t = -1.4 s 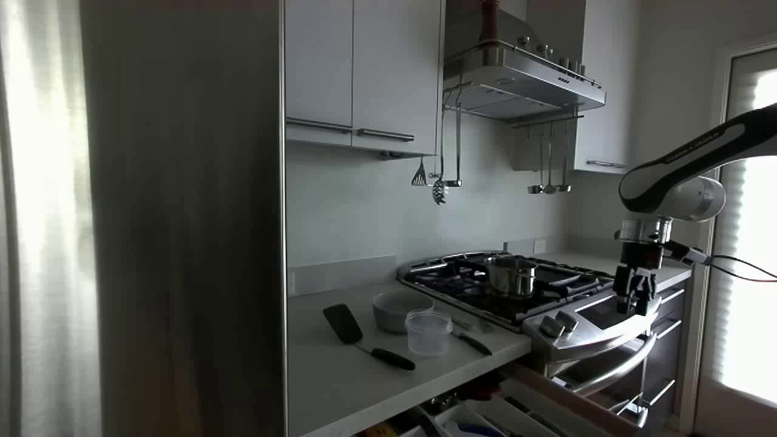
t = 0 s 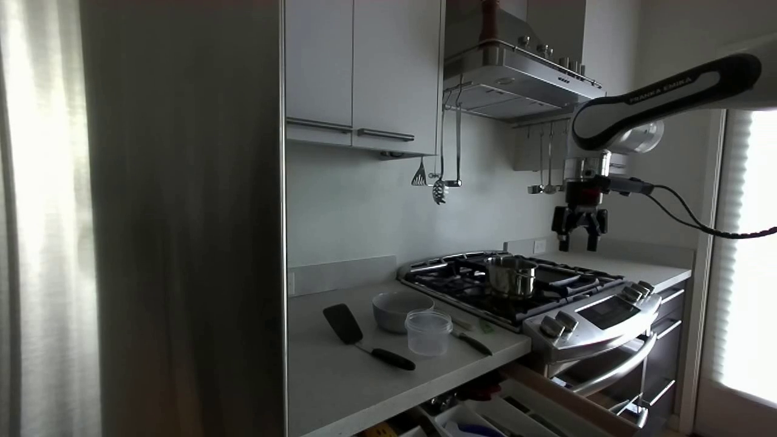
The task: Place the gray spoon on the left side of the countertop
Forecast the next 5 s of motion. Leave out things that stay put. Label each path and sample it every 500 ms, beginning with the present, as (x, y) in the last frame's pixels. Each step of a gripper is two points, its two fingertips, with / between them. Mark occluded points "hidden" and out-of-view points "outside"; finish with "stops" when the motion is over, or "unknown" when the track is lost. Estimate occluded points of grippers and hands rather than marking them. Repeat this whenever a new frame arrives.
gripper: (591, 252)/(566, 253) (534, 239)/(507, 242) (495, 257)/(469, 261) (485, 265)/(458, 268) (483, 269)/(456, 271) (475, 286)/(447, 287) (468, 295)/(440, 295) (462, 304)/(435, 306) (451, 305)/(436, 307) (451, 302)/(433, 303) (457, 297)/(438, 299)

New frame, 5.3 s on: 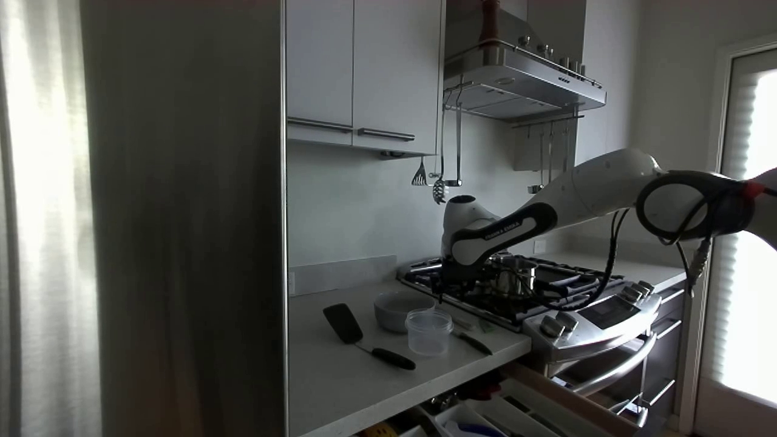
gray slotted spoon: (442, 314) (442, 314) (442, 314) (442, 314) (442, 314) (442, 314) (442, 314) (442, 309) (442, 286) (425, 260) (391, 254)
gripper: (460, 300)/(441, 302) (459, 306)/(439, 308) (455, 306)/(433, 308) (450, 307)/(429, 310) (451, 307)/(429, 309) (453, 308)/(435, 310) (451, 313)/(438, 315) (447, 313)/(441, 314) (449, 286)/(442, 287) (434, 255)/(428, 256) (396, 254)/(389, 256)

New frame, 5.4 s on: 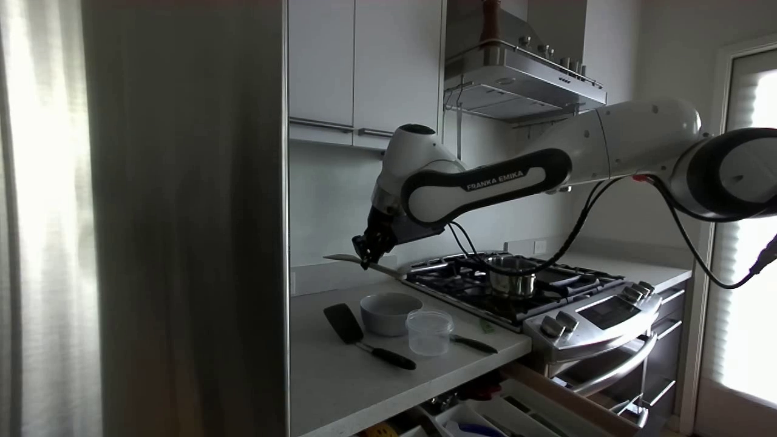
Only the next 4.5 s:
gray slotted spoon: (363, 262) (354, 271) (336, 311) (329, 337) (331, 345) (333, 353) stops
gripper: (372, 264)/(365, 266) (370, 265)/(363, 268) (340, 312)/(332, 315) (338, 343)/(330, 347) (343, 349)/(335, 354) (351, 336)/(326, 349) (360, 278)/(330, 288) (375, 265)/(345, 273) (404, 259)/(376, 266) (442, 261)/(416, 268)

